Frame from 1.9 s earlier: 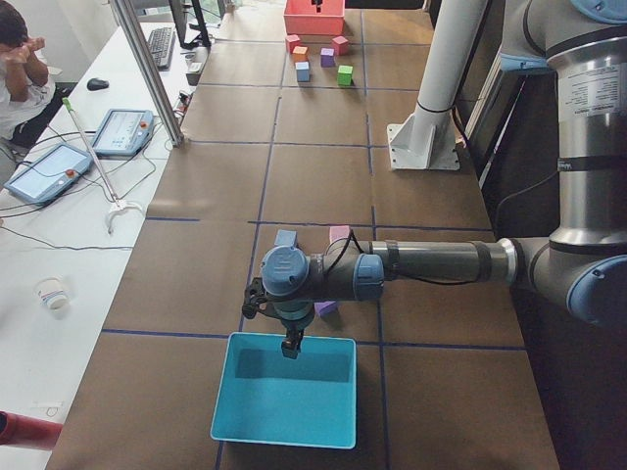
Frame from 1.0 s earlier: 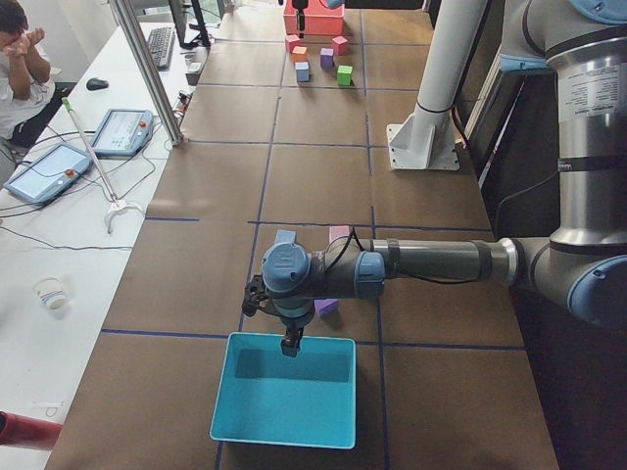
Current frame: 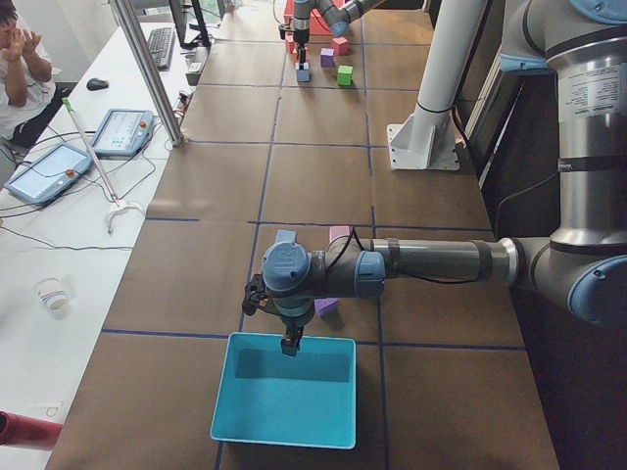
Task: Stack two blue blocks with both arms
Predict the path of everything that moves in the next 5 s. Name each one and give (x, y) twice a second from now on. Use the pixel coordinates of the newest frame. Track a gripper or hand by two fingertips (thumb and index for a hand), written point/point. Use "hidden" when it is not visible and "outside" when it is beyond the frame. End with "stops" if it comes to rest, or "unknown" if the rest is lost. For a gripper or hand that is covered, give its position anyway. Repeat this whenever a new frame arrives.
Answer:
light blue block: (303, 71) (301, 72) (298, 75) (293, 109) (290, 132) (291, 136) (292, 140) stops
left gripper: (288, 355)/(292, 346) (288, 355)/(292, 346) (288, 355)/(292, 346) (288, 355)/(292, 346) (288, 355)/(292, 345) (287, 354)/(291, 344) (286, 353)/(290, 343) (280, 345)/(284, 335) (267, 324)/(271, 314) (254, 302)/(257, 294) (263, 279)/(266, 270)
right gripper: (302, 70)/(302, 64) (301, 74)/(301, 67) (299, 80)/(299, 72) (292, 115)/(293, 106) (285, 135)/(287, 125) (282, 131)/(283, 123) (278, 127)/(279, 120) (281, 108)/(282, 102) (296, 62)/(297, 58) (312, 17)/(312, 14) (320, 9)/(320, 6)
hand on the left: (10, 41)/(18, 29) (6, 39)/(10, 27) (5, 40)/(4, 28) (36, 87)/(40, 85) (55, 115)/(61, 119) (56, 114)/(62, 118) (56, 113)/(62, 117) (58, 111)/(64, 115) (60, 107)/(66, 110) stops
hand on the right: (25, 40)/(25, 30) (18, 37)/(17, 26) (13, 34)/(9, 23) outside outside outside outside outside outside outside outside

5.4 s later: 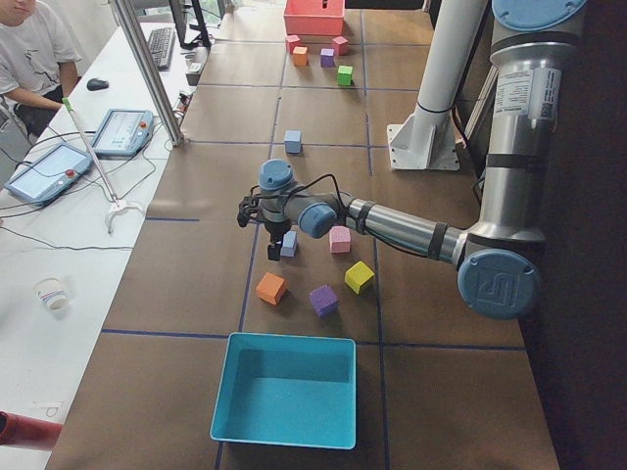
light blue block: (285, 243) (285, 243) (285, 243) (282, 217) (277, 172) (284, 153) (291, 135) (294, 128) stops
left gripper: (273, 259)/(276, 252) (282, 255)/(285, 243) (285, 253)/(287, 239) (281, 228)/(284, 214) (277, 182)/(280, 169) (286, 161)/(288, 150) (295, 141)/(295, 131) (294, 134)/(295, 124) (285, 132)/(286, 124) (273, 182)/(275, 174) (259, 253)/(263, 245)

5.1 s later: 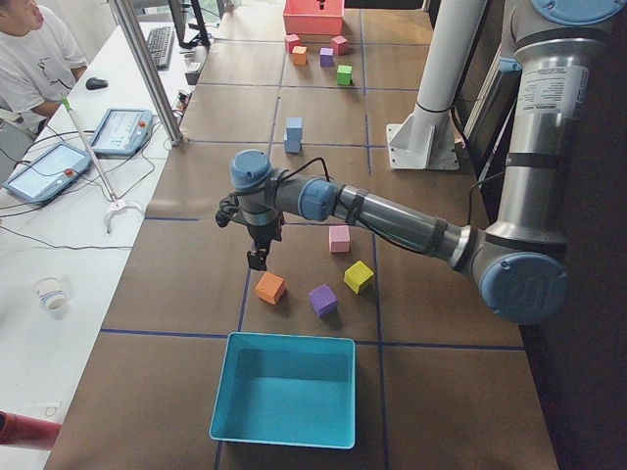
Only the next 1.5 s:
left gripper: (256, 270)/(261, 261) (286, 328)/(290, 319) (293, 342)/(297, 333) (297, 352)/(301, 342)

